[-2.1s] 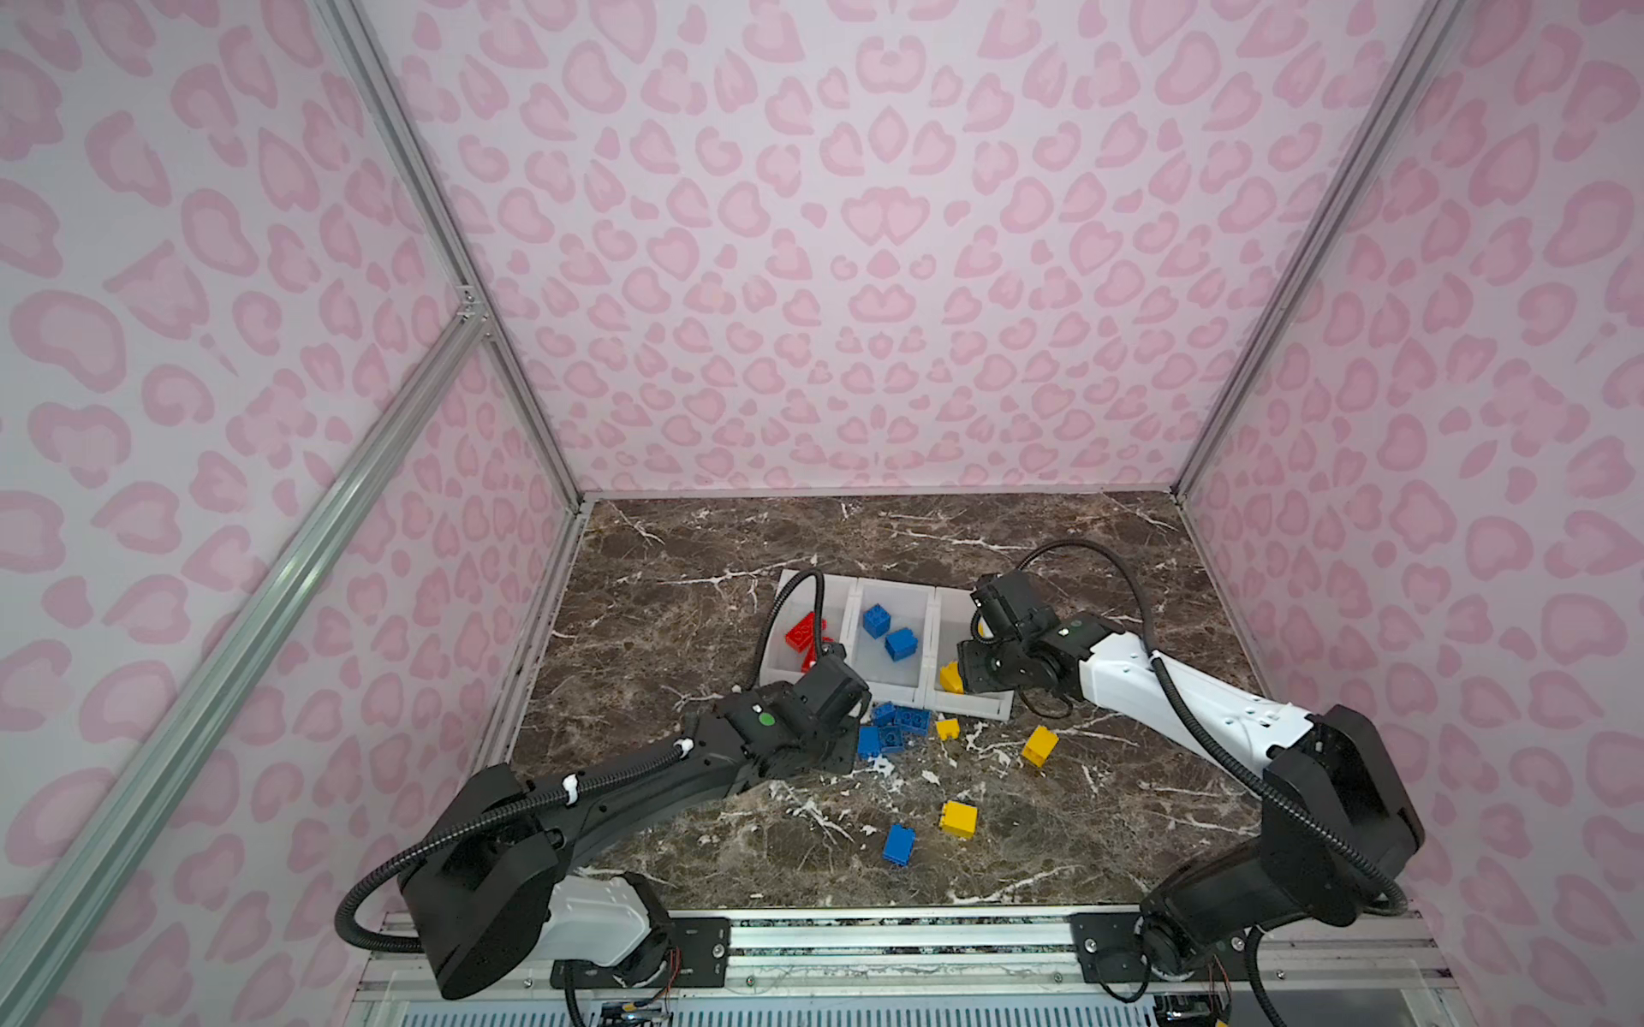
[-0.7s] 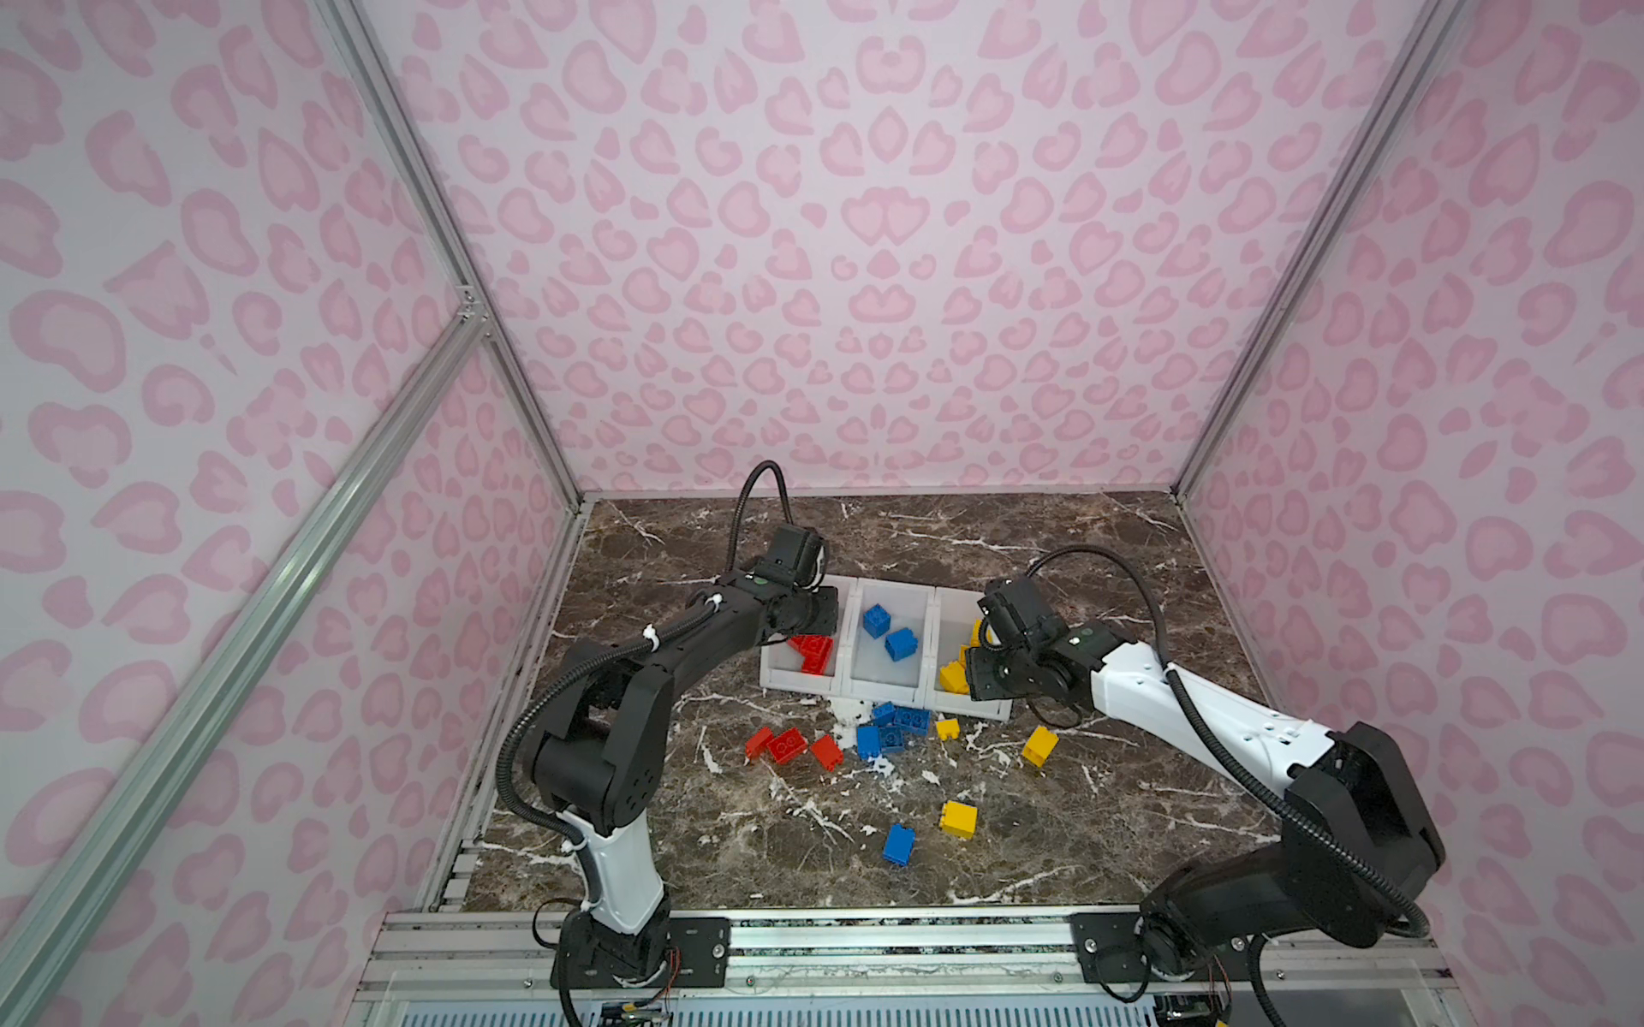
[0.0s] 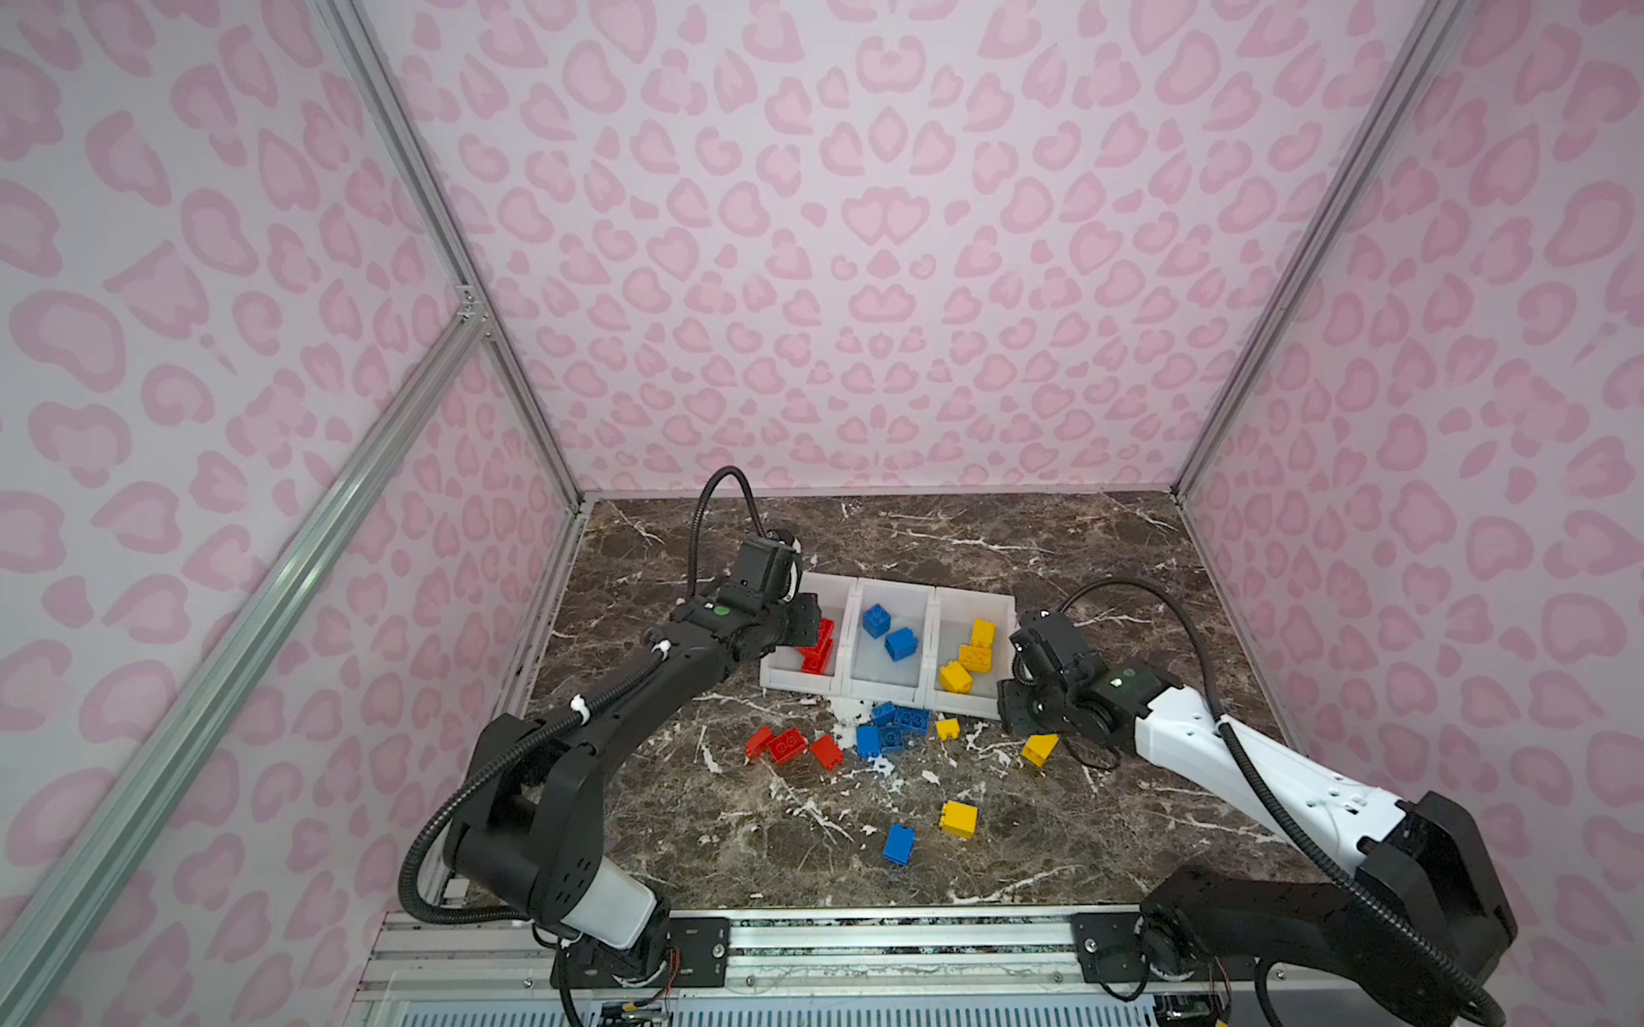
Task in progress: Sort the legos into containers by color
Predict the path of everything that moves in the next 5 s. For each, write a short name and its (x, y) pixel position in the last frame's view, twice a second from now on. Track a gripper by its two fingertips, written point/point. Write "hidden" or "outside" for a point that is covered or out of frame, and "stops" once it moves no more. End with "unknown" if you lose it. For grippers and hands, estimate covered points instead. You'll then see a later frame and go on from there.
yellow lego brick: (1038, 747) (1038, 747) (1038, 747) hidden hidden hidden hidden (967, 638) (963, 632) hidden hidden
robot's left gripper: (794, 611)/(819, 612) (777, 639)/(803, 638) (771, 659)/(798, 657) (775, 662)/(801, 660) (772, 661)/(799, 659) (766, 664)/(793, 662) (760, 678)/(787, 675) (760, 682)/(788, 678) (755, 698)/(786, 694) (748, 726)/(779, 722) (746, 739)/(776, 737)
robot's right gripper: (1000, 707)/(1040, 705) (1026, 734)/(1069, 739) (1023, 735)/(1063, 743) (1038, 746)/(1061, 751) (1036, 722)/(1056, 726) (983, 620)/(1003, 621) (945, 613)/(980, 614) (948, 616)/(984, 616) (951, 624)/(987, 625) stops

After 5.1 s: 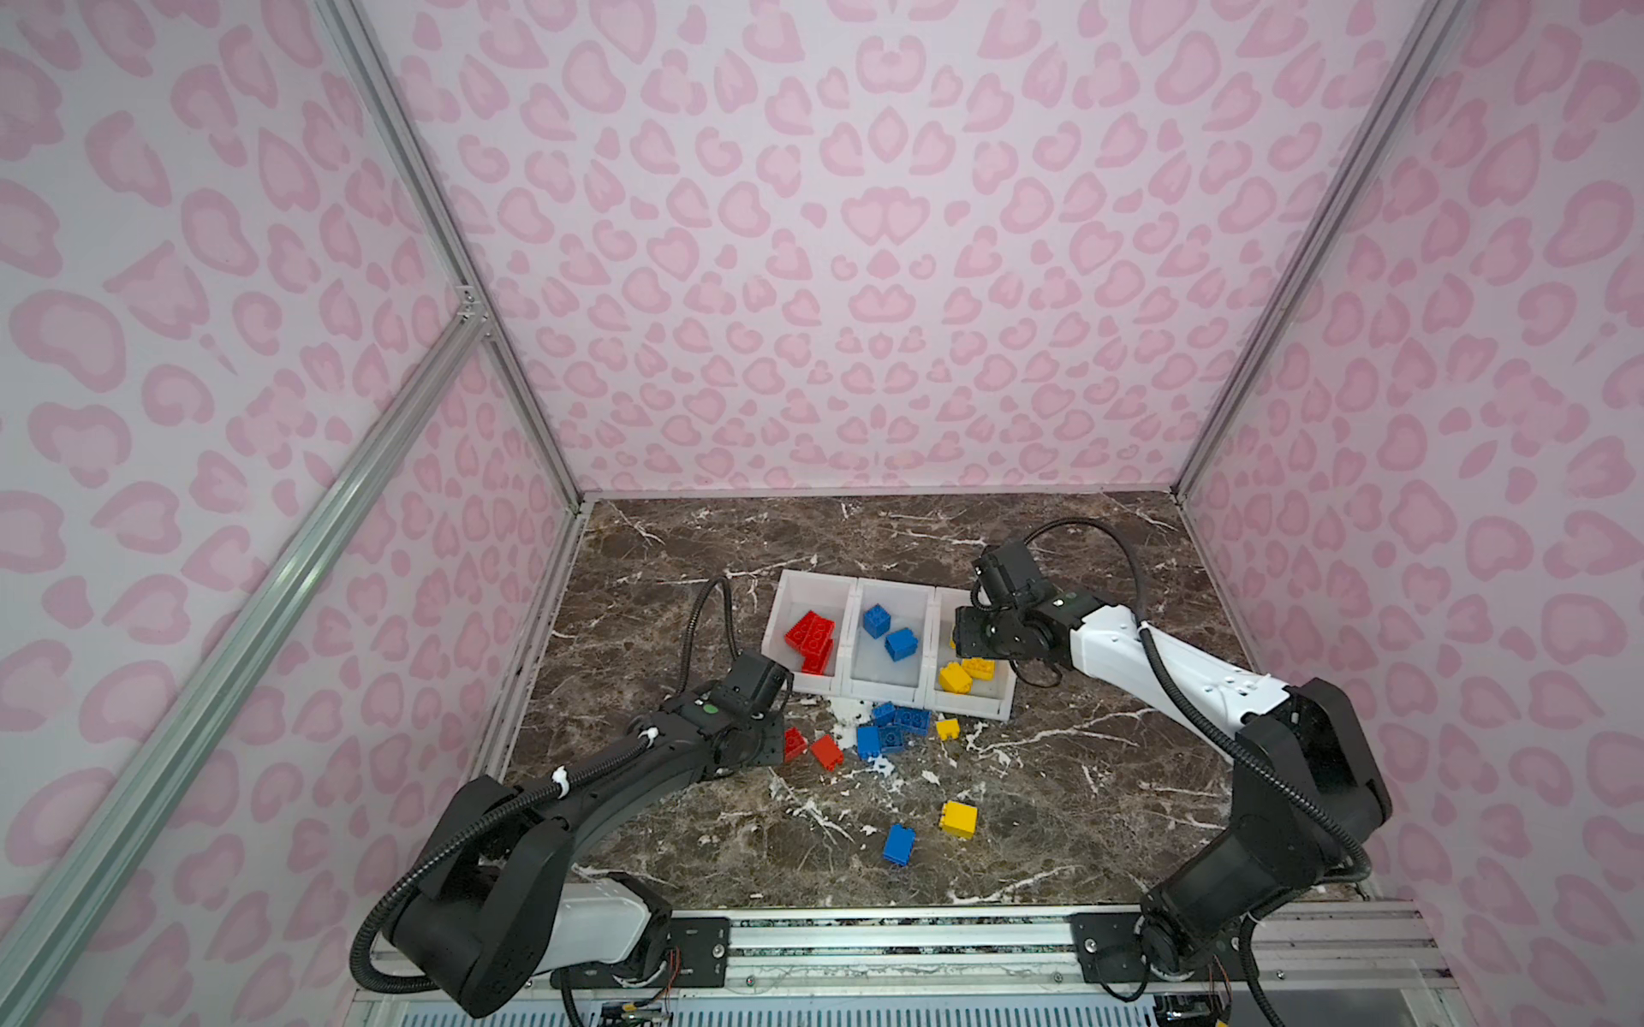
robot's left gripper: (746, 740)/(776, 738) (755, 737)/(771, 736) (759, 735)/(768, 735) (783, 650)/(792, 650) (780, 632)/(798, 632) (773, 629)/(799, 630) (764, 636)/(791, 636) (754, 652)/(781, 651) (750, 680)/(777, 676) stops
robot's right gripper: (955, 636)/(991, 638) (956, 639)/(992, 641) (957, 641)/(992, 642) (960, 637)/(993, 639) (965, 640)/(999, 642) (966, 639)/(1000, 641) (967, 647)/(1003, 648) (959, 731)/(998, 724) (947, 802)/(983, 783) (950, 831)/(987, 805) (948, 829)/(984, 804)

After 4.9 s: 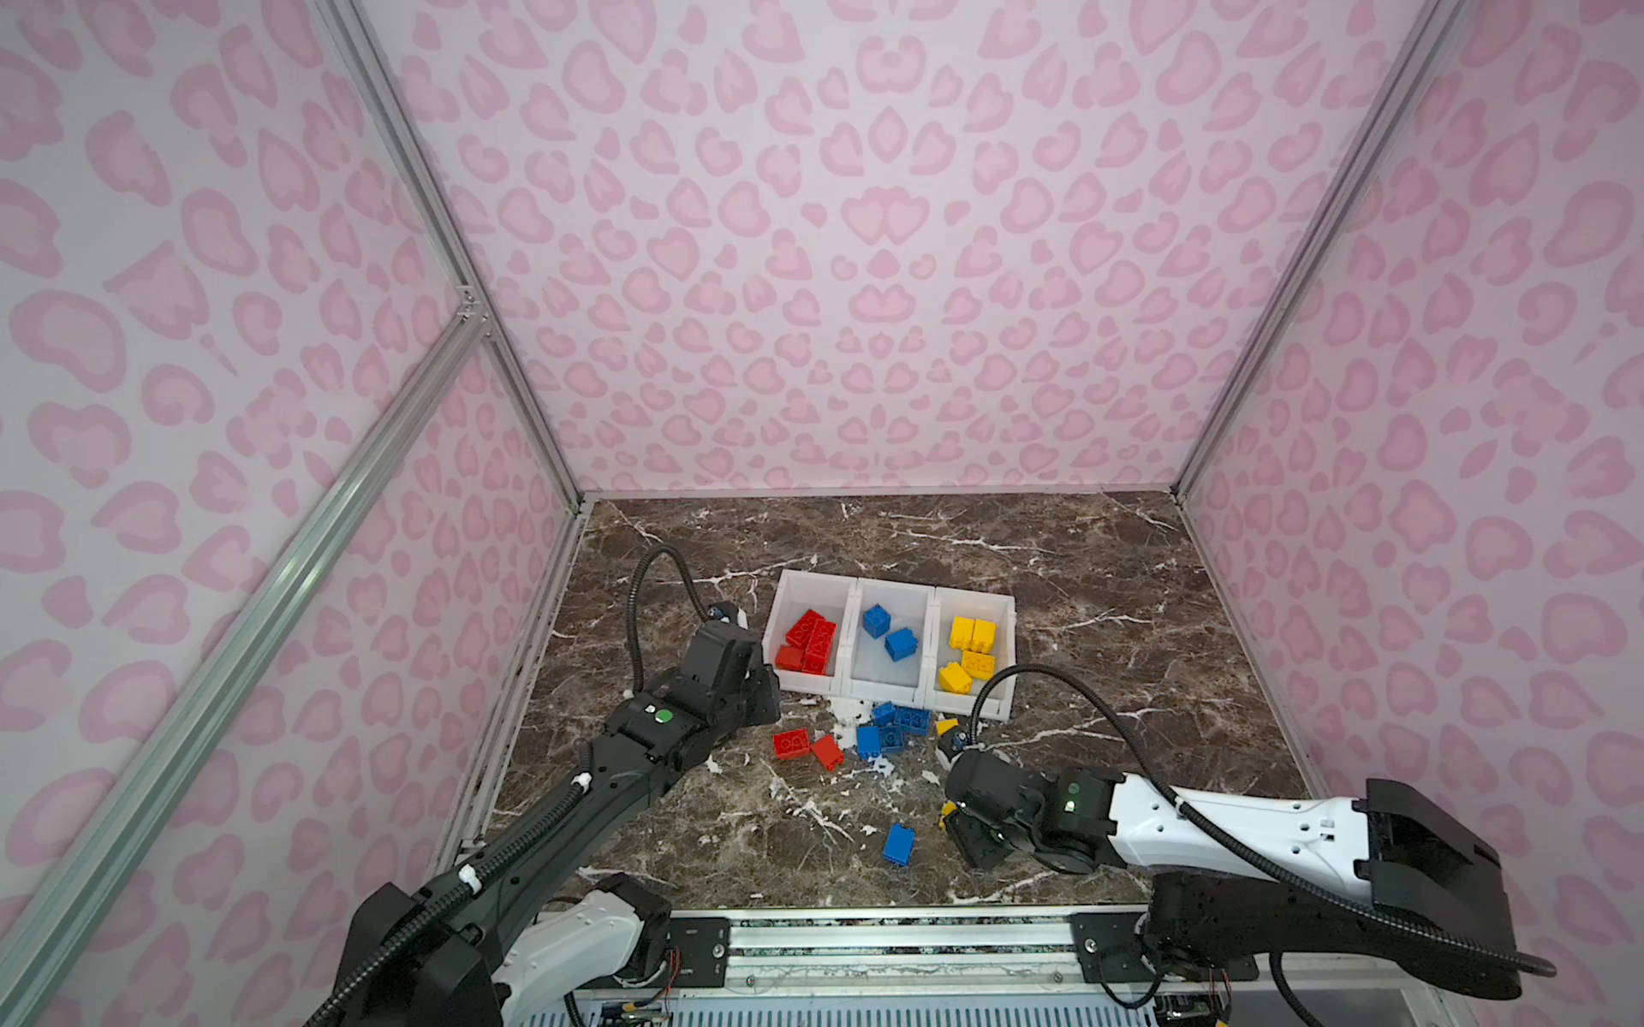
yellow lego brick: (958, 816) hidden hidden hidden hidden hidden hidden hidden (968, 647) stops
robot's left gripper: (751, 683)/(778, 679) (753, 685)/(780, 682) (752, 685)/(779, 681) (752, 684)/(779, 681) (759, 693)/(786, 690) (762, 700)/(788, 697) (764, 705)/(792, 703) (768, 727)/(809, 725) (772, 735)/(814, 734) stops
robot's right gripper: (950, 834)/(986, 808) (946, 811)/(974, 794) (950, 805)/(966, 796) (965, 688)/(983, 683) (958, 635)/(976, 632) (948, 634)/(981, 630) (951, 635)/(985, 632) (950, 645)/(984, 642) (960, 658)/(994, 656) stops

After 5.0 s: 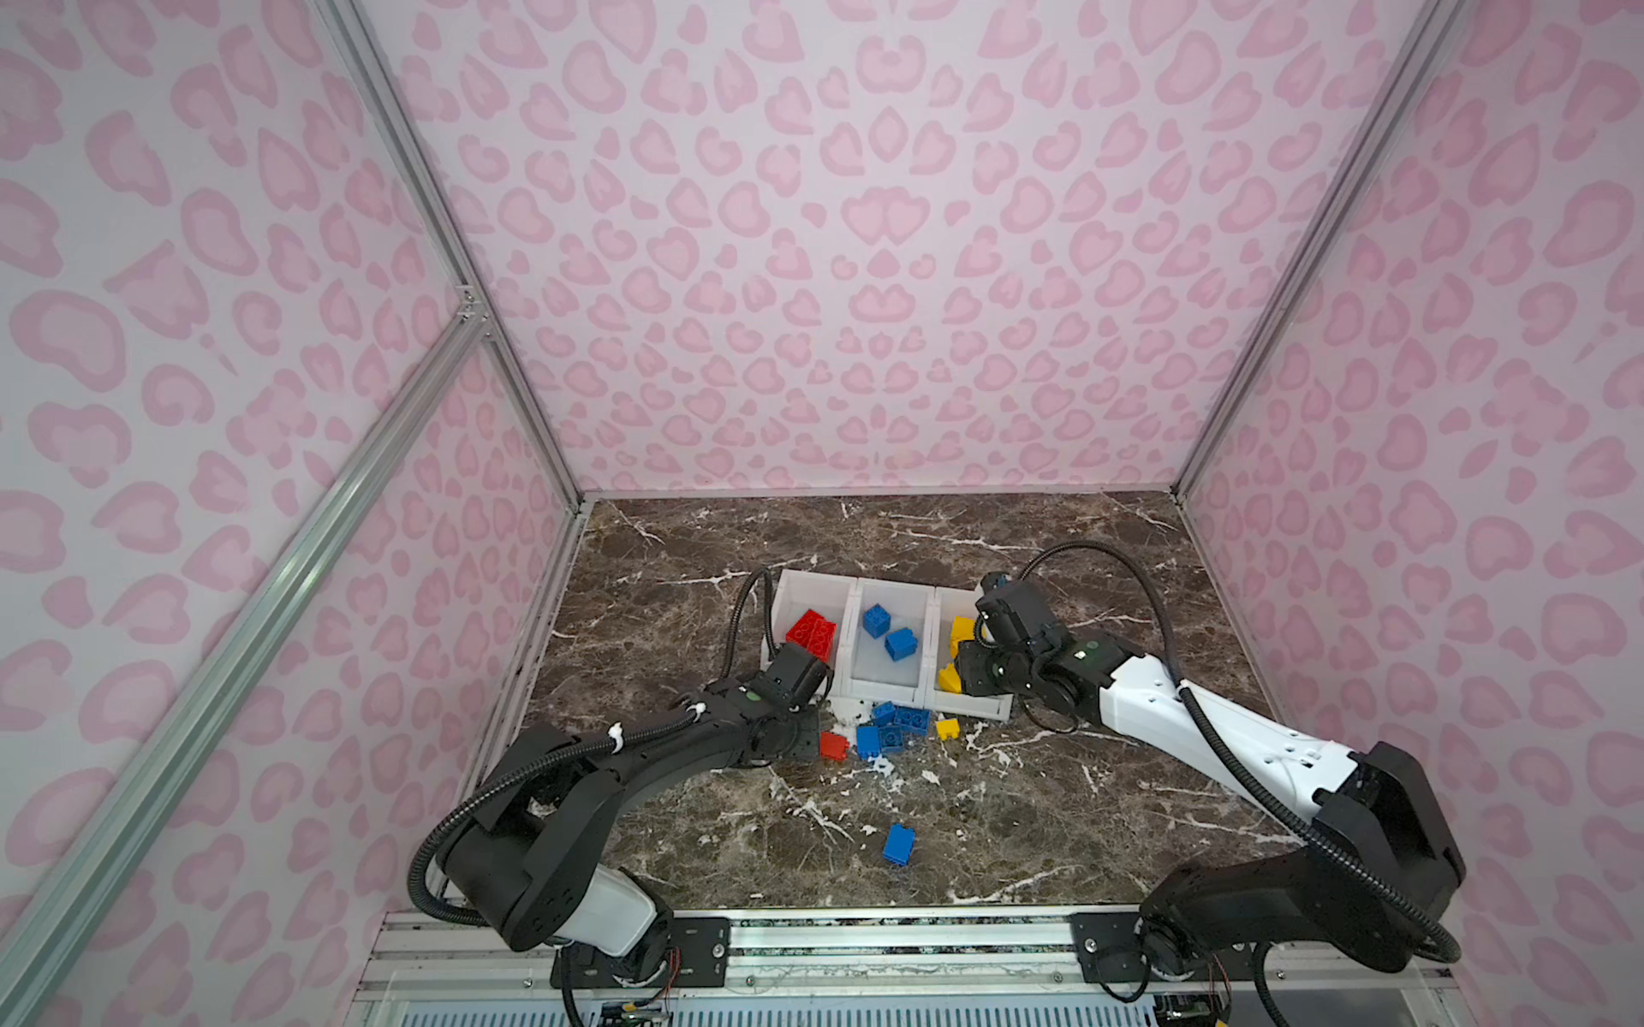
robot's left gripper: (781, 735)/(810, 734) (779, 724)/(809, 723) (787, 624)/(816, 624) (776, 614)/(805, 614) (773, 612)/(809, 611) (769, 616)/(805, 615) (739, 642)/(778, 638) (708, 680)/(748, 672) stops
robot's right gripper: (956, 664)/(991, 662) (959, 665)/(993, 663) (962, 669)/(997, 667) (964, 678)/(999, 676) (963, 681)/(998, 679) (959, 685)/(994, 683) (880, 722)/(911, 705) (843, 724)/(871, 703) (865, 721)/(894, 708) (870, 714)/(890, 707) (865, 700)/(882, 694)

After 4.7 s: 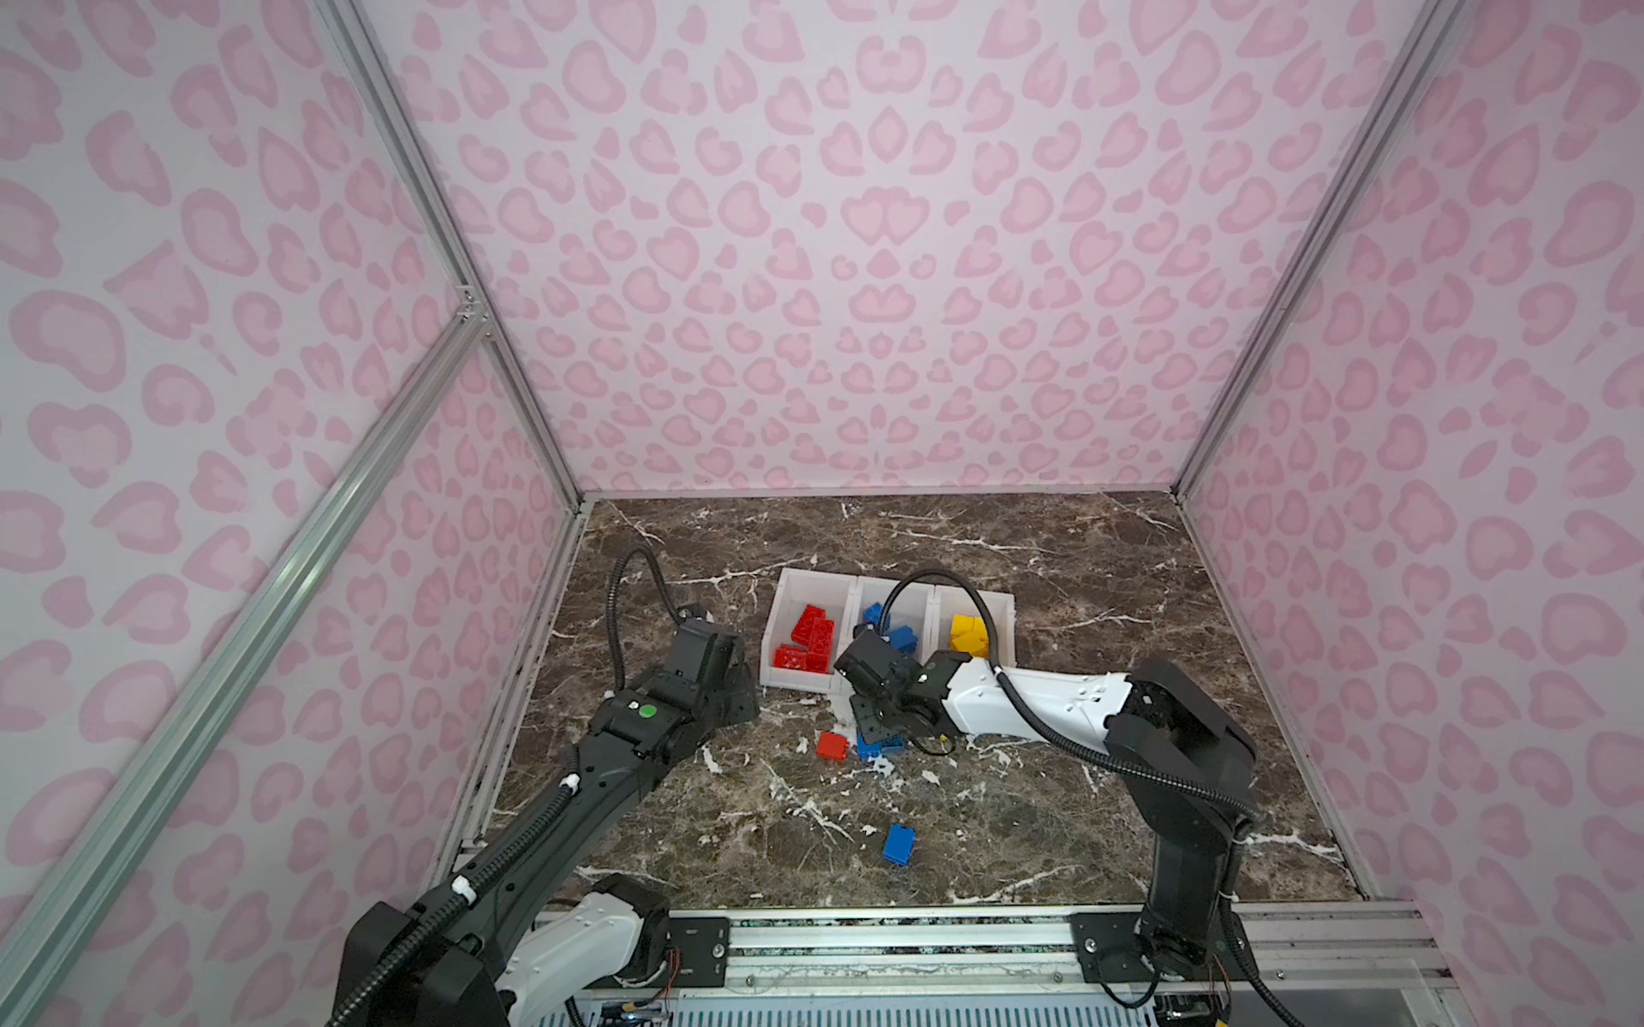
square blue lego brick: (896, 842) (896, 842) (896, 842) (896, 842) (896, 842) (896, 842) hidden hidden hidden hidden (868, 660)
robot's left gripper: (710, 689)/(749, 680) (711, 691)/(750, 683) (717, 702)/(755, 693) (722, 705)/(759, 696) (729, 709)/(766, 701) (817, 773)/(855, 784) (882, 815)/(919, 837) (889, 832)/(915, 849) (900, 776)/(918, 786) (882, 632)/(900, 639) (872, 622)/(907, 634)
robot's right gripper: (869, 713)/(885, 707) (870, 657)/(887, 651) (871, 646)/(903, 636) (876, 643)/(908, 634) (884, 672)/(916, 662) (945, 701)/(981, 696) (1004, 686)/(1040, 689) (1019, 690)/(1055, 693) (1022, 687)/(1058, 691) (1026, 692)/(1061, 696) (1030, 697)/(1066, 701)

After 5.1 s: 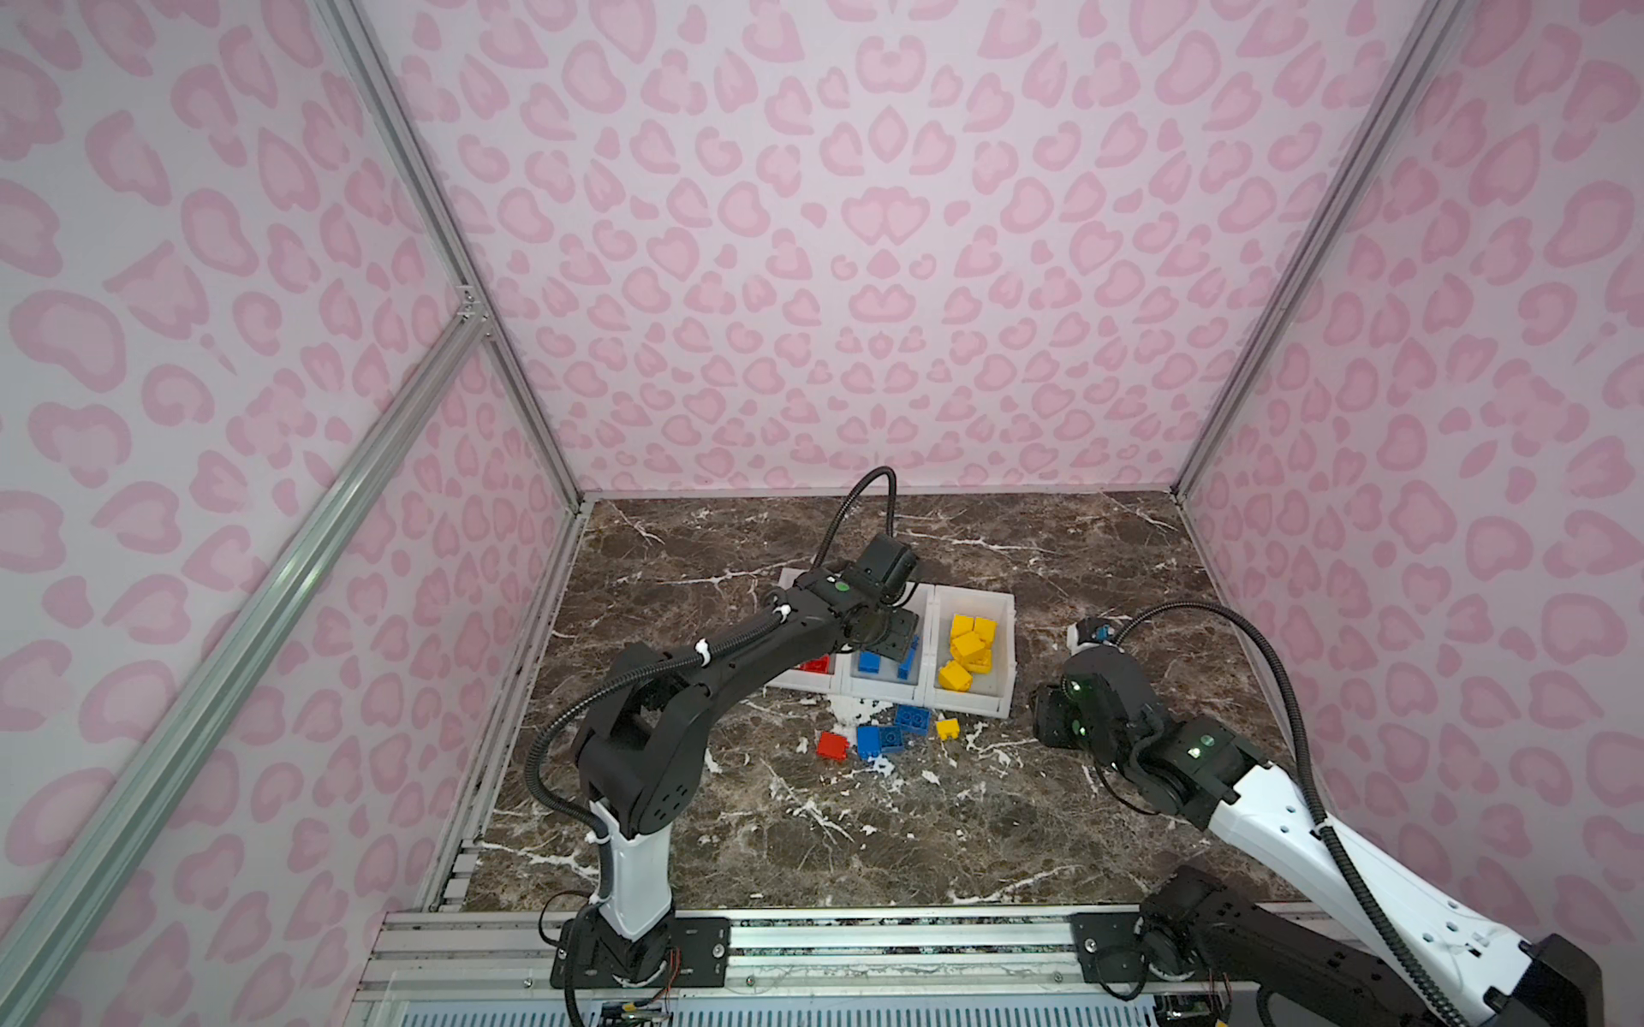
small red lego brick: (832, 745) (832, 745) (832, 745) hidden hidden hidden hidden (803, 632) stops
robot's left gripper: (872, 620)/(907, 633) (869, 613)/(905, 624) (821, 684)/(859, 692) (808, 731)/(845, 738) (818, 741)/(851, 750) (825, 740)/(851, 748) (822, 662)/(848, 667) (793, 597)/(818, 600) (783, 593)/(818, 597) (775, 594)/(811, 597) (752, 635)/(790, 636)
robot's right gripper: (1030, 697)/(1066, 701) (1030, 698)/(1065, 702) (1023, 705)/(1058, 708) (1018, 706)/(1052, 710) (1018, 705)/(1053, 709) (1019, 706)/(1053, 710) (1021, 705)/(1054, 709) (1009, 705)/(1043, 708) (998, 704)/(1032, 705) (988, 709)/(1022, 709) (925, 726)/(959, 722)

